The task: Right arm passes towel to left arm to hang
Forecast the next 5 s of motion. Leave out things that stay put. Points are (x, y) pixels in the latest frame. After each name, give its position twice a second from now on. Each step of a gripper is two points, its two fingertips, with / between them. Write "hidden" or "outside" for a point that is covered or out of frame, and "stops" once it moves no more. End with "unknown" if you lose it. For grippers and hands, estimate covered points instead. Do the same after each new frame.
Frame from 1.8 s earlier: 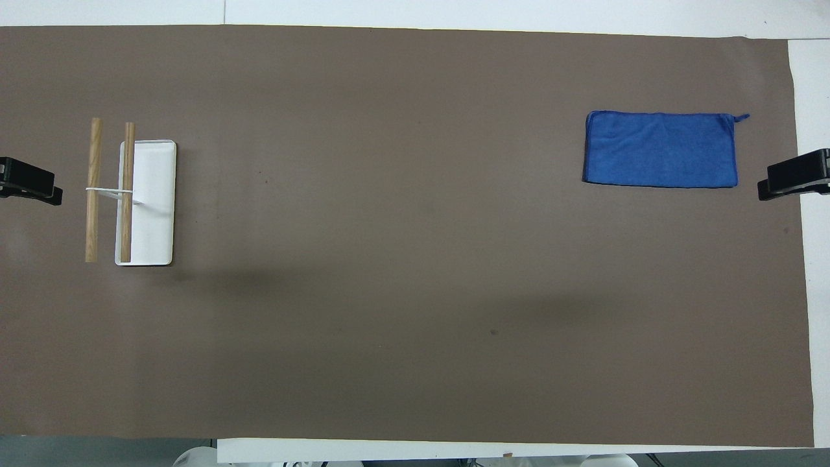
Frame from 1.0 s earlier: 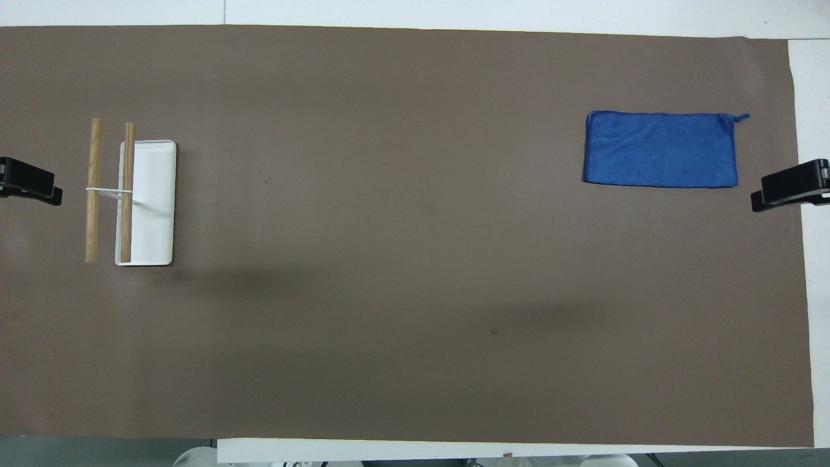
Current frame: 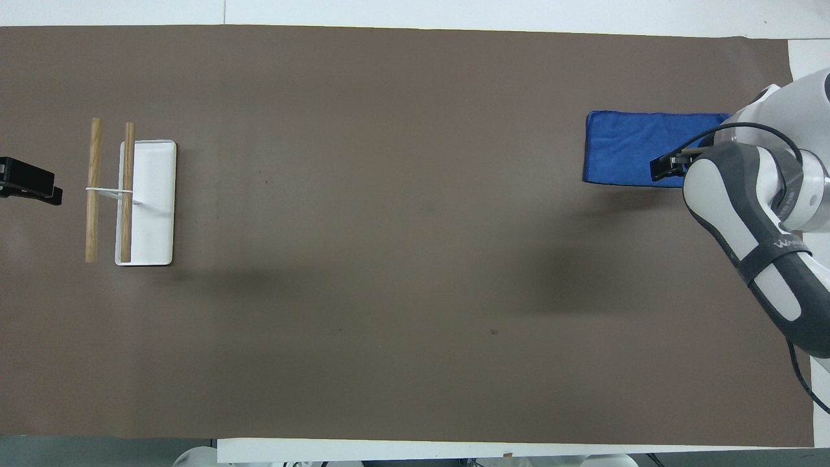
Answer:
blue towel: (661, 149) (661, 149) (661, 149) (661, 150) (658, 152) (630, 155) (542, 158) (437, 176) (389, 176) (375, 178) (376, 178)
robot's left gripper: (52, 197)/outside (52, 197)/outside (52, 197)/outside (52, 197)/outside (52, 197)/outside (37, 201)/outside (131, 209)/(67, 236) (257, 165)/(218, 213) (327, 134)/(303, 190) (337, 134)/(319, 172) (345, 145)/(328, 177)
robot's right gripper: (701, 174)/(654, 176) (682, 182)/(641, 185) (677, 182)/(637, 187) (676, 183)/(640, 187) (659, 184)/(654, 185) (640, 166)/(634, 166) (561, 151)/(556, 149) (441, 163)/(436, 157) (388, 162)/(384, 156) (378, 164)/(375, 157) (378, 164)/(375, 157)

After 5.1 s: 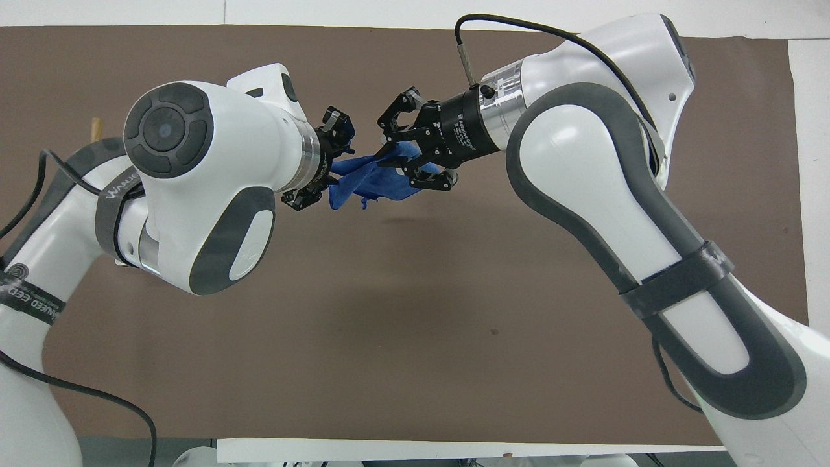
blue towel: (376, 178) (377, 180) (371, 183) (346, 195) (268, 190) (190, 178) (141, 175) (110, 175) (99, 176) (99, 178) (102, 182)
robot's left gripper: (345, 148)/(329, 178) (339, 164)/(338, 165) (337, 163)/(336, 164) (314, 166)/(313, 168) (223, 157)/(222, 158) (122, 144)/(121, 145) (53, 145)/(52, 147) (33, 146)/(32, 147) outside outside outside
robot's right gripper: (378, 164)/(375, 157) (378, 164)/(375, 157) (403, 179)/(381, 145) (572, 160)/(521, 139) (773, 155)/(700, 153) outside/(782, 170) outside/(777, 173) outside/(769, 179) outside/(761, 181) stops

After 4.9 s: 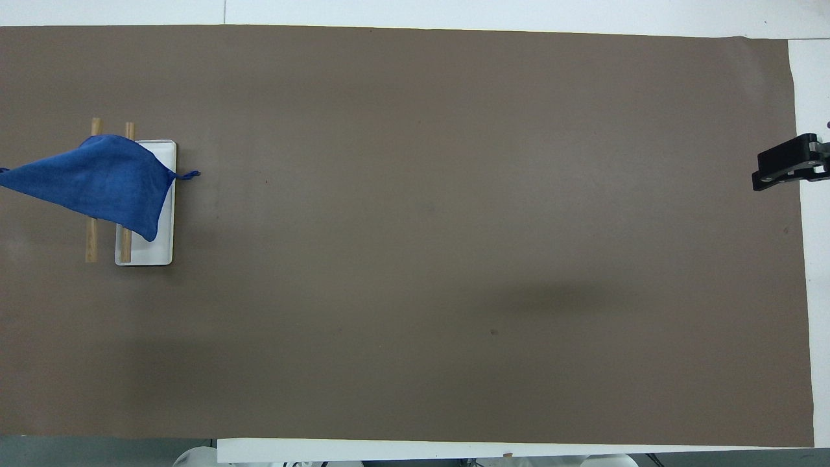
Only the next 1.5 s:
blue towel: (101, 182) (107, 186) (121, 185) (124, 184)
robot's left gripper: outside (11, 196)/(8, 199) (21, 185)/outside (20, 182)/outside

